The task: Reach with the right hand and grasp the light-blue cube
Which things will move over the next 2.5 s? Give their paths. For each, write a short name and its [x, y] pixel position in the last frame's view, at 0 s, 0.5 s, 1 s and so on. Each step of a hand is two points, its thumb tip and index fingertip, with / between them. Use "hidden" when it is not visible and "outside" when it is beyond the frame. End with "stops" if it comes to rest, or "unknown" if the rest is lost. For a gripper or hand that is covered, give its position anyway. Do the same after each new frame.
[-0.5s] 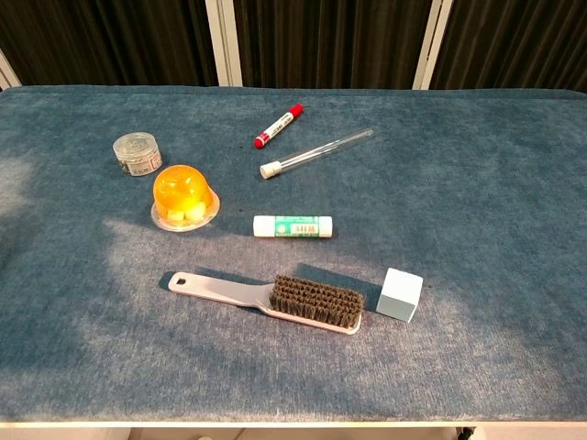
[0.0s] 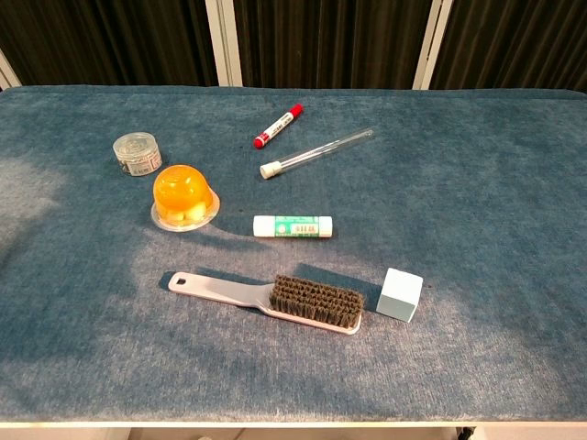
light-blue cube: [400, 294] [400, 294] [400, 294] [400, 294] [390, 291] [388, 285]
robot hand: outside [550, 310]/[490, 225] [496, 311]/[442, 236] [437, 315]/[391, 249] [404, 313]/[368, 257] [389, 306]/[373, 263]

